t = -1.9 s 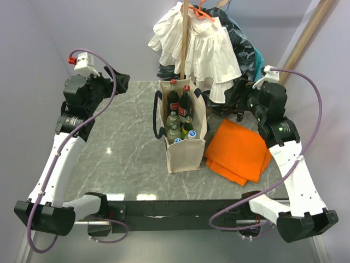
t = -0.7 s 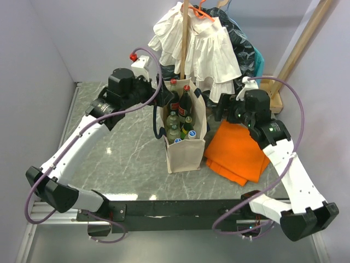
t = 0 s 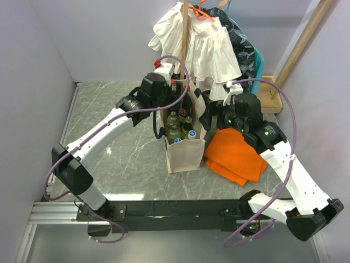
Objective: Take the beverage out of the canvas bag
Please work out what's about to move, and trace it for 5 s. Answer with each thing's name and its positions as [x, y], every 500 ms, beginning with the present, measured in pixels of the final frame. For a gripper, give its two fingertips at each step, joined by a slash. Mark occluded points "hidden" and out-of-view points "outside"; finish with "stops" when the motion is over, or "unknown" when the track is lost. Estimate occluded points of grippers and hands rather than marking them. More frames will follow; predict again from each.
robot's left gripper: [163, 96]/[182, 99] [169, 80]/[188, 82] [161, 80]/[180, 81] [163, 81]/[181, 82] [164, 85]/[181, 85] [167, 85]/[181, 85] [169, 85]/[180, 85] [170, 82]/[179, 83] [172, 82]/[178, 83] stops
robot's right gripper: [200, 118]/[218, 115] [202, 118]/[221, 115] [204, 118]/[223, 115] [205, 119]/[224, 116] [205, 119]/[224, 116] [205, 119]/[225, 117] stops

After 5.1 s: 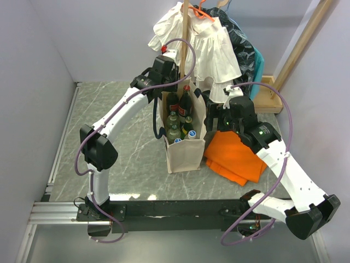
glass Coca-Cola bottle: [173, 102] [173, 102] [172, 102] [172, 102] [172, 102] [171, 96] [169, 93] [168, 91] [167, 89] [165, 88] [162, 84]
robot's left gripper: [171, 84]/[177, 85] [171, 84]/[177, 85] [172, 85]/[177, 86] [173, 83]/[179, 84] [173, 82]/[179, 84] [170, 75]/[176, 77] [168, 69]/[174, 71] [168, 66]/[174, 68] [165, 62]/[172, 64] [163, 55]/[170, 57] [159, 51]/[166, 53]

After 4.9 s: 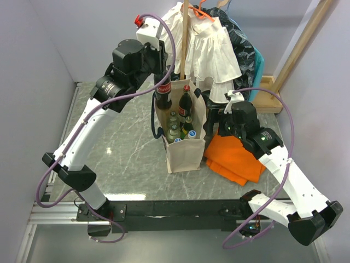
glass Coca-Cola bottle: [162, 84] [156, 80] [140, 78] [135, 84] [131, 89] [129, 94] [132, 97] stops
robot's left gripper: [160, 52]/[167, 53] [151, 45]/[159, 47] [135, 38]/[144, 40] [125, 44]/[133, 45] [113, 55]/[119, 55] [122, 68]/[128, 67] [122, 70]/[128, 70] [123, 74]/[128, 73] [122, 74]/[128, 73] [122, 74]/[128, 73] [119, 65]/[125, 64]

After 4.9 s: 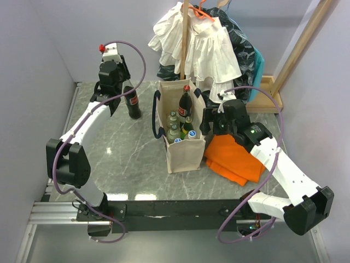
robot's left gripper: [119, 66]/[126, 65] [114, 63]/[127, 61] [113, 54]/[134, 53] [128, 58]/[146, 60] [160, 66]/[176, 73] [169, 78]/[185, 83] [176, 79]/[193, 86] [179, 84]/[195, 91] [179, 87]/[196, 94] [179, 87]/[195, 93] [180, 87]/[193, 92]
robot's right gripper: [200, 127]/[219, 125] [201, 127]/[219, 125] [202, 125]/[221, 124] [210, 121]/[229, 122] [217, 119]/[236, 121] [216, 119]/[235, 122] [217, 121]/[237, 123] stops

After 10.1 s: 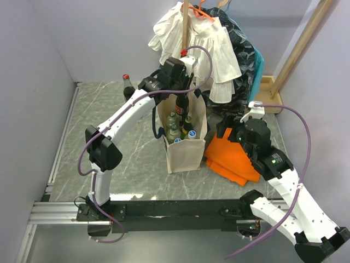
glass Coca-Cola bottle: [182, 105] [182, 102] [180, 94] [176, 91] [168, 93] [162, 82] [152, 78] [140, 76] [132, 77] [138, 83] [144, 89]
robot's left gripper: [184, 88]/[189, 90] [184, 84]/[189, 87] [181, 71]/[187, 74] [177, 66]/[183, 70] [174, 60]/[180, 63] [166, 51]/[173, 54] [156, 42]/[163, 46] [142, 40]/[150, 43] [129, 44]/[137, 45] [140, 53]/[147, 55] [143, 60]/[149, 61]

